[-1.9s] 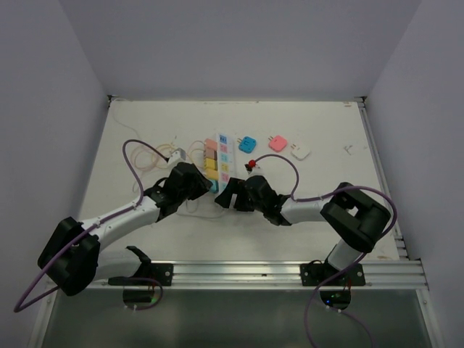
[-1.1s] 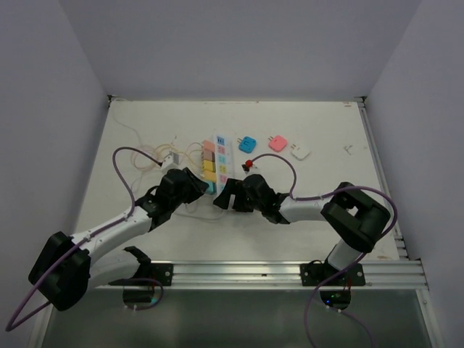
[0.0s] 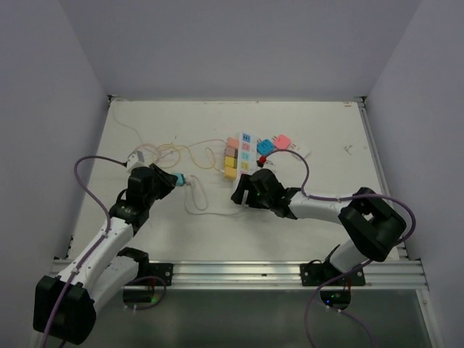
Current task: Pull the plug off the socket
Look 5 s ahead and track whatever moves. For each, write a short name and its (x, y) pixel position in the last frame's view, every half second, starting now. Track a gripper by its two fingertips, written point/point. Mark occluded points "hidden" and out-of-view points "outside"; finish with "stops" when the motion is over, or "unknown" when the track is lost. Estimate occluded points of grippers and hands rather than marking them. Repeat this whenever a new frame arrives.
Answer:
white power strip: (246, 167) (262, 169) (262, 170) (262, 170) (259, 171) (256, 172) (253, 174) stops
teal plug: (178, 179) (159, 180) (161, 179) (165, 182) stops
orange-yellow plug: (230, 173) (245, 175) (246, 176) (245, 177) (243, 180) (240, 183) (238, 184) stops
yellow plug: (231, 162) (245, 164) (246, 165) (245, 166) (242, 168) (238, 171) (236, 173) stops
brown plug: (231, 152) (246, 154) (246, 155) (246, 156) (242, 158) (237, 161) (234, 163) (233, 163) stops
salmon plug: (233, 144) (248, 146) (248, 146) (246, 147) (242, 150) (237, 152) (234, 153) (232, 154) stops
blue square adapter: (265, 147) (282, 152) stops
robot's left gripper: (171, 181)/(175, 177) (151, 182)/(155, 178) (153, 181)/(158, 175) (144, 189)/(158, 172) (172, 189)/(187, 176) (204, 187)/(221, 176) (212, 192)/(229, 180) (220, 190)/(235, 179) (228, 187)/(238, 179) stops
robot's right gripper: (233, 197)/(252, 200) (249, 199)/(268, 202) (249, 200)/(269, 202) (250, 201)/(269, 202) (250, 202)/(269, 202) (248, 206)/(267, 204) (246, 208)/(265, 206) (245, 208)/(263, 206) stops

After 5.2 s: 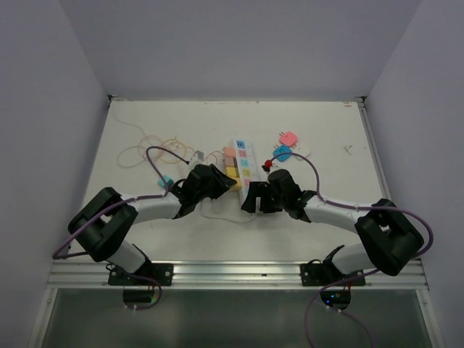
white power strip: (250, 174) (252, 173) (256, 172) (259, 172) (263, 174) (269, 176) stops
orange-yellow plug: (235, 184) (233, 181) (216, 184) (182, 188) (174, 192) stops
yellow plug: (232, 172) (234, 170) (239, 168) (242, 169) (246, 172) (251, 177) (255, 178) (256, 176) stops
brown plug: (230, 162) (233, 160) (238, 158) (242, 158) (245, 161) (250, 166) stops
salmon plug: (229, 152) (233, 150) (238, 149) (242, 148) (245, 152) (249, 157) stops
robot's left gripper: (230, 185)/(235, 181) (228, 183)/(232, 179) (209, 185)/(213, 181) (169, 196)/(174, 191) (165, 197)/(177, 185) (160, 190)/(178, 176) (153, 190)/(174, 178) (154, 190)/(174, 179) (154, 190)/(175, 179) (155, 192)/(175, 181) (163, 192)/(182, 181)
robot's right gripper: (243, 207)/(261, 206) (244, 205)/(261, 205) (247, 204)/(265, 205) (249, 204)/(267, 205) (252, 205)/(271, 205) (265, 211)/(285, 208) (268, 210)/(289, 206) (266, 203)/(290, 200) (265, 200)/(288, 198) (266, 199)/(287, 198) (263, 200)/(284, 199)

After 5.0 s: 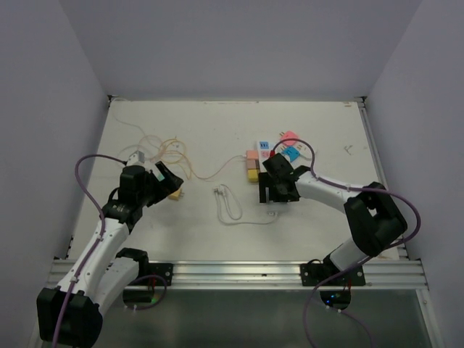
white power strip: (270, 175) (259, 174) (253, 174) (249, 175) (249, 175) (249, 175) (248, 174) (250, 173) (258, 171) stops
yellow plug: (253, 175) (241, 173) (236, 173) (233, 173) (233, 173) (233, 172) (228, 169) (216, 171) (190, 179) (173, 180) (176, 179)
brown plug: (252, 165) (240, 162) (234, 162) (231, 162) (231, 162) (231, 162) (230, 161) (231, 159) (239, 157) stops
salmon plug: (252, 155) (239, 152) (233, 152) (230, 152) (230, 152) (230, 151) (229, 151) (231, 150) (239, 147) stops
robot's left gripper: (163, 192)/(182, 181) (191, 194)/(209, 183) (210, 185)/(228, 174) (219, 181)/(233, 172) (227, 175)/(235, 169) (230, 174)/(235, 170) (223, 174)/(228, 170) (216, 170)/(220, 166) (180, 181)/(185, 177) (169, 181)/(174, 176) (167, 182)/(180, 170)
robot's right gripper: (263, 200)/(284, 199) (249, 199)/(268, 201) (243, 199)/(261, 201) (242, 199)/(259, 201) (242, 199)/(259, 201) (242, 199)/(259, 201) (239, 199)/(256, 201) (241, 197)/(257, 200) (248, 194)/(266, 198) stops

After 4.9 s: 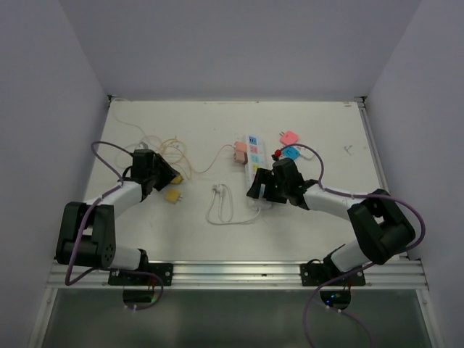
brown plug: (240, 157) (240, 157) (239, 158) (237, 159) (236, 159) (235, 159) (234, 159) (230, 159) (223, 163) (198, 171) (158, 176)
salmon plug: (240, 147) (240, 147) (239, 148) (236, 148) (235, 149) (233, 149) (233, 149) (231, 150) (235, 149) (238, 148) (239, 148)
robot's left gripper: (170, 180)/(178, 173) (162, 181)/(178, 167) (172, 176)/(188, 162) (204, 167)/(220, 156) (222, 163)/(235, 155) (228, 162)/(236, 156) (231, 160)/(236, 156) (225, 161)/(229, 156) (224, 161)/(228, 157) (177, 164)/(182, 160) (140, 179)/(143, 174)

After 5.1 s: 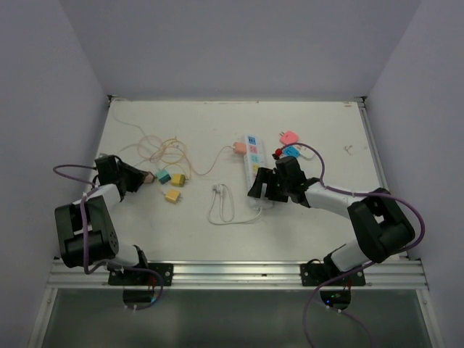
white power strip: (259, 170) (259, 170) (258, 170) (255, 171) (251, 173) (249, 173) (249, 173) (247, 174) (246, 174) (251, 172) (257, 171)
salmon plug: (239, 148) (239, 148) (239, 148) (234, 150) (229, 152) (227, 154) (227, 154) (226, 154) (219, 154) (209, 150) (203, 148)
robot's left gripper: (143, 179)/(146, 173) (140, 184)/(148, 168) (134, 174)/(146, 155) (173, 154)/(190, 141) (205, 152)/(222, 142) (218, 159)/(230, 151) (223, 153)/(229, 149) (223, 153)/(227, 149) (213, 155)/(218, 151) (203, 151)/(208, 147) (196, 146)/(201, 142)

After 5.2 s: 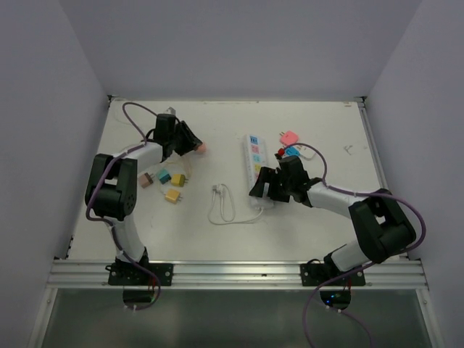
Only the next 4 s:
white power strip: (260, 171) (264, 172) (266, 177) (260, 185) (257, 191) stops
robot's left gripper: (194, 147)/(201, 142) (186, 148)/(202, 139) (164, 116)/(186, 106) (117, 121)/(146, 112) (90, 138)/(123, 127) (87, 140)/(121, 129) (67, 138)/(102, 125) (16, 147)/(53, 127) (14, 160)/(49, 138)
robot's right gripper: (252, 194)/(269, 198) (255, 195)/(273, 198) (266, 202)/(286, 202) (260, 218)/(281, 211) (258, 220)/(278, 212) (252, 209)/(276, 200) (289, 154)/(321, 154) (386, 152)/(423, 161) (384, 158)/(423, 165)

